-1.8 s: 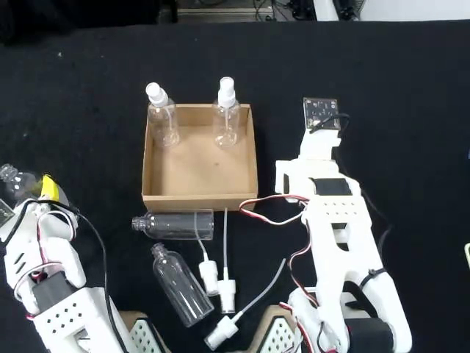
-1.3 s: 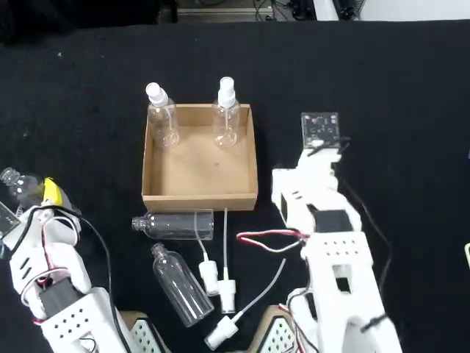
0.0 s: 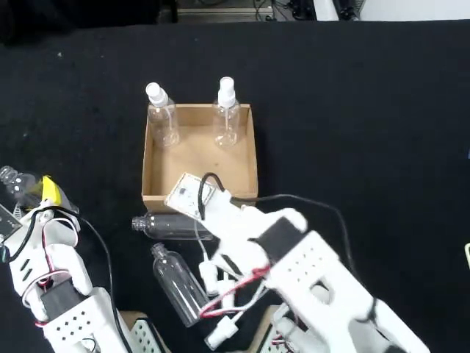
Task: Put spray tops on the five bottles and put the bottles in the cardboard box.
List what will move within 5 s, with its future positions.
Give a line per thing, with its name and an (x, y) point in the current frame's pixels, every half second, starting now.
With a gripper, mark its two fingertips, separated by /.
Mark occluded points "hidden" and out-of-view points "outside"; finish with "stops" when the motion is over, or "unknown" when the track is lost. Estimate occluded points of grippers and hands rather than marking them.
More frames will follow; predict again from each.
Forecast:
white spray top with tube: (227, 278) (227, 278) (237, 277) (299, 246) (318, 226) (323, 229) (323, 232) (328, 239) (366, 222) (392, 216) hidden
right gripper: (218, 252)/(234, 236) (219, 268)/(236, 255) (228, 273)/(238, 267) (298, 231)/(309, 231) (359, 206)/(377, 207) (351, 215)/(365, 201) (311, 250)/(310, 227) (311, 250)/(312, 237) (352, 216)/(365, 205) (379, 211)/(393, 202) (388, 207)/(403, 199)

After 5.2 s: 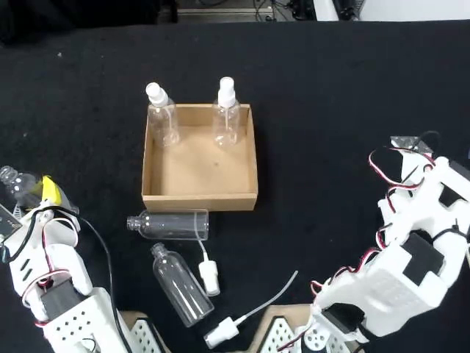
clear plastic bottle: (34, 191) (34, 191) (44, 188) (55, 184) (66, 180) (70, 173) (81, 160) (102, 146) (152, 150) (164, 154) (159, 153)
white spray top with tube: hidden hidden hidden (399, 215) (352, 176) (259, 120) (206, 92) (186, 76) (178, 59) (168, 61) (157, 84)
left gripper: (18, 200)/(45, 176) (18, 200)/(45, 176) (28, 195)/(56, 172) (39, 189)/(67, 168) (49, 183)/(79, 165) (51, 174)/(83, 158) (61, 158)/(96, 145) (79, 140)/(119, 131) (134, 140)/(172, 142) (147, 142)/(184, 147) (141, 141)/(179, 145)
right gripper: (387, 206)/(402, 199) (388, 204)/(403, 197) (385, 198)/(401, 191) (382, 192)/(399, 184) (336, 155)/(356, 149) (241, 112)/(266, 101) (184, 88)/(216, 75) (164, 73)/(200, 60) (156, 52)/(192, 40) (147, 55)/(182, 42) (169, 76)/(198, 59)

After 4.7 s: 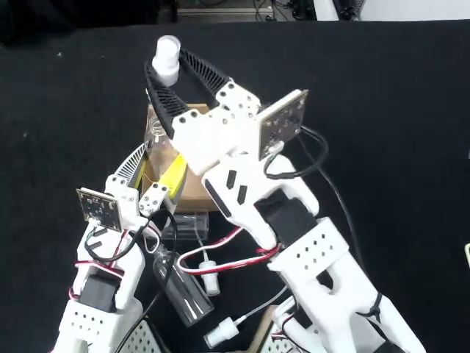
clear plastic bottle: (164, 154) (156, 152) (123, 152) (17, 154) (4, 157) hidden hidden hidden hidden hidden hidden
white spray top with tube: (167, 68) (151, 95) (138, 118) hidden hidden hidden hidden hidden hidden hidden hidden
left gripper: (147, 142)/(184, 147) (137, 141)/(175, 144) (103, 143)/(140, 139) (0, 155)/(23, 131) (0, 162)/(3, 135) (0, 188)/(1, 161) (0, 210)/(0, 181) (0, 211)/(0, 181) (0, 217)/(0, 188) stops
right gripper: (146, 63)/(179, 49) (184, 84)/(211, 66) (230, 113)/(250, 95) (291, 157)/(306, 156) stops

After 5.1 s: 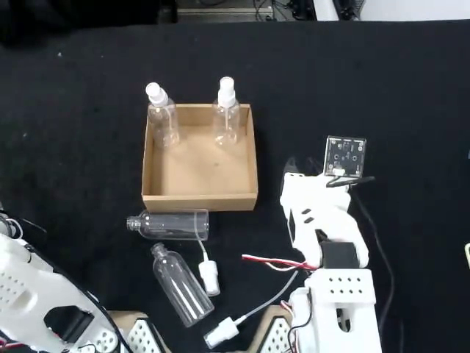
clear plastic bottle: hidden hidden hidden hidden hidden hidden hidden hidden (61, 134) (113, 131) (147, 135)
white spray top with tube: hidden hidden hidden hidden hidden hidden hidden hidden (46, 111) (103, 107) (137, 112)
left gripper: (0, 220)/(0, 190) (0, 220)/(0, 190) (0, 220)/(0, 190) (0, 220)/(0, 190) (0, 220)/(0, 190) (0, 220)/(0, 190) (0, 215)/(0, 186) (0, 176)/(0, 149) (25, 124)/(58, 109) (90, 108)/(131, 104) (126, 113)/(167, 111)

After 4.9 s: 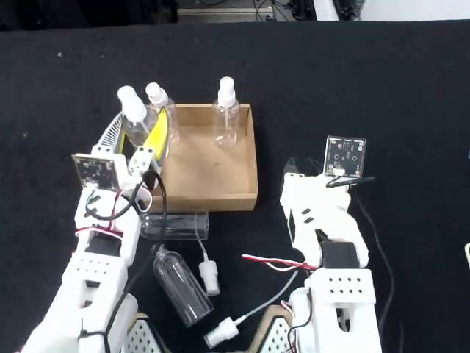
clear plastic bottle: (145, 134) (156, 142) (163, 152) (165, 157) (172, 155) stops
white spray top with tube: (134, 110) (148, 119) (156, 130) (158, 135) (168, 134) (167, 137) stops
left gripper: (123, 111)/(164, 109) (137, 118)/(175, 119) (145, 130)/(181, 131) (148, 136)/(183, 137) (155, 137)/(195, 141) (157, 132)/(198, 137) (153, 130)/(197, 135) (144, 149)/(191, 157) (103, 182)/(131, 185) (77, 186)/(90, 181) (70, 186)/(78, 182)
right gripper: (290, 158)/(308, 157) (290, 158)/(308, 157) (290, 158)/(308, 157) (290, 158)/(308, 157) (290, 158)/(308, 157) (290, 158)/(308, 157) (290, 158)/(308, 157) (292, 157)/(310, 157) (292, 163)/(303, 162) (254, 160)/(264, 155) (179, 174)/(187, 169)

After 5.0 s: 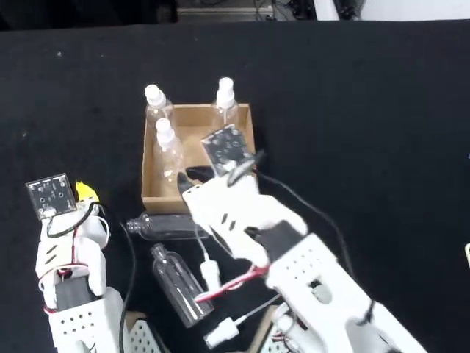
clear plastic bottle: (171, 158) (171, 158) (171, 153) (169, 151) (168, 152) (167, 151) (165, 148) stops
white spray top with tube: (167, 138) (167, 138) (166, 133) (164, 131) (163, 132) (162, 131) (161, 128) stops
left gripper: (70, 186)/(78, 182) (70, 186)/(78, 182) (70, 186)/(78, 182) (70, 186)/(78, 182) (70, 186)/(78, 182) (70, 186)/(78, 182) (70, 186)/(78, 182) (54, 192)/(61, 186) (34, 198)/(41, 193) (14, 205)/(20, 199) (4, 210)/(10, 202)
right gripper: (179, 174)/(187, 169) (171, 173)/(178, 168) (164, 169)/(171, 164) (163, 169)/(171, 164) (175, 168)/(183, 163) (175, 166)/(182, 161) (172, 164)/(179, 159) (169, 191)/(177, 185) (167, 226)/(175, 219) (165, 261)/(173, 252) (155, 264)/(161, 255)

